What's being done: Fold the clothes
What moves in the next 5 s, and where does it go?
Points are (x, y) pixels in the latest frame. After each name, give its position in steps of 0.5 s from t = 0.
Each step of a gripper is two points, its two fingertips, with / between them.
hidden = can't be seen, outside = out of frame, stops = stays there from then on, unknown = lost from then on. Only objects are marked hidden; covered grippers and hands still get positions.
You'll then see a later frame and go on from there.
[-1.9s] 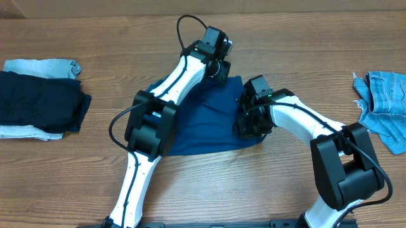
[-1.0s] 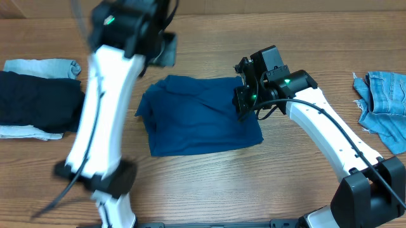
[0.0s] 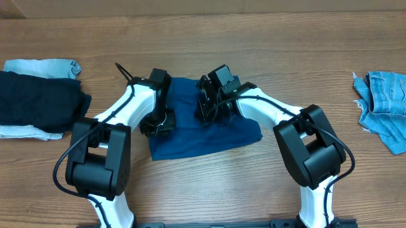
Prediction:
dark blue shirt: (202, 119) (197, 117) (193, 115) (193, 115) (193, 115) (193, 115) (191, 111) (189, 106) (190, 102) (197, 105) (204, 110)
robot's left gripper: (163, 136)/(165, 136) (164, 145)/(165, 145) (184, 93)/(184, 93) (169, 116)/(172, 116) (176, 78)/(176, 78) (187, 135)/(187, 135) (194, 99)/(194, 99) (183, 75)/(185, 75) (226, 76)/(226, 76) (240, 123)/(240, 123) (197, 80)/(210, 81)
robot's right gripper: (197, 115)/(197, 115) (228, 93)/(228, 93) (221, 104)/(221, 104) (205, 109)/(205, 109) (219, 105)/(219, 105) (219, 114)/(219, 114) (223, 122)/(223, 122) (228, 118)/(228, 118) (287, 81)/(287, 81) (287, 84)/(287, 84) (259, 90)/(279, 98)

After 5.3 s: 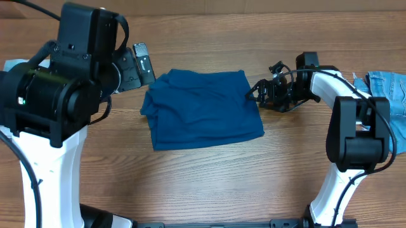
dark blue shirt: (204, 110) (218, 108) (231, 106) (213, 108) (226, 105) (243, 101) (250, 100) (252, 100) (247, 100) (238, 101) (227, 103)
robot's left gripper: (100, 74)/(144, 61) (100, 73)/(145, 61) (100, 73)/(145, 61) (100, 73)/(145, 61) (100, 73)/(145, 61) (176, 64)/(180, 62) (250, 101)/(250, 101) (252, 95)/(252, 95) (252, 93)/(253, 93) (204, 78)/(205, 78) (184, 105)/(184, 105)
robot's right gripper: (245, 98)/(260, 106) (251, 106)/(251, 106) (268, 84)/(268, 84) (208, 109)/(208, 109) (258, 83)/(258, 83) (280, 86)/(280, 86) (276, 86)/(277, 86) (281, 82)/(281, 82) (280, 85)/(280, 85) (261, 83)/(261, 83) (218, 88)/(219, 88)

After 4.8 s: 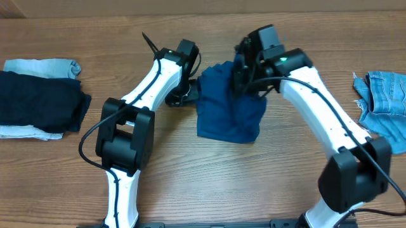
robot's left gripper: (187, 104)/(187, 103) (168, 112)/(168, 112) (182, 96)/(182, 96) (206, 133)/(206, 133) (211, 79)/(213, 79) (205, 81)/(206, 81) (161, 21)/(174, 21) (103, 94)/(150, 93) (243, 114)/(243, 114) (180, 94)/(185, 93) (186, 112)/(204, 98)
robot's right gripper: (232, 85)/(232, 85) (198, 99)/(210, 99) (239, 79)/(240, 79) (264, 76)/(264, 76) (247, 102)/(247, 102) (239, 131)/(239, 131) (256, 91)/(256, 91) (261, 89)/(289, 97) (311, 93)/(311, 93) (309, 92)/(312, 95) (302, 90)/(318, 100)

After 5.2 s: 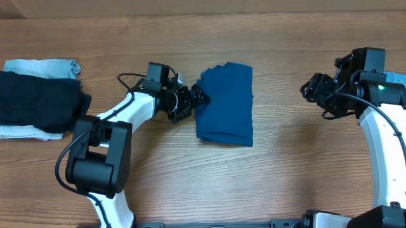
dark blue shirt: (224, 104) (228, 104) (224, 99) (183, 80) (185, 89) (182, 94) (181, 95) (150, 89) (101, 83) (59, 85) (31, 89)
robot's left gripper: (191, 113)/(210, 99) (204, 107)/(213, 101) (212, 94)/(214, 93) (176, 74)/(177, 72) (177, 95)/(178, 93) (146, 111)/(165, 95) (164, 98)/(166, 96) (149, 80)/(151, 78) (41, 76)/(41, 73) (12, 87)/(12, 85) (38, 131)/(39, 104)
robot's right gripper: (302, 89)/(318, 100) (302, 89)/(318, 100) (302, 90)/(318, 101) (302, 90)/(318, 101) (302, 90)/(318, 101) (301, 90)/(318, 101) (301, 90)/(318, 101) (301, 91)/(318, 102) (301, 93)/(318, 104) (300, 100)/(317, 111) (300, 100)/(317, 111)

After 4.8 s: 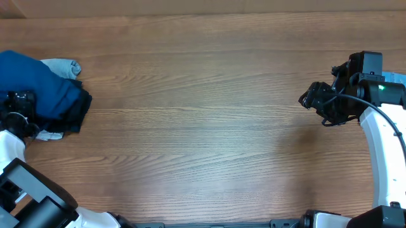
dark blue shirt: (32, 87) (30, 92) (34, 94) stops
robot's left gripper: (33, 118)/(32, 92) (27, 107)/(31, 103) (30, 98)/(30, 97) (22, 49)/(33, 43) (121, 98)/(158, 105) (119, 98)/(156, 104) (119, 98)/(156, 104) (118, 98)/(156, 104) (118, 98)/(156, 104) (126, 75)/(162, 93) (142, 131)/(172, 149)
robot's right gripper: (300, 100)/(317, 111) (300, 100)/(317, 110) (300, 102)/(317, 113) (301, 93)/(318, 104) (302, 74)/(332, 85) (302, 74)/(332, 85) (317, 92)/(354, 96) (293, 145)/(323, 148) (290, 148)/(319, 152) stops

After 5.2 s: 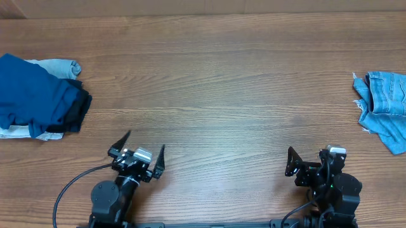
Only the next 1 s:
robot's left gripper: (133, 132)/(165, 146) (115, 132)/(150, 139) (115, 132)/(150, 139)

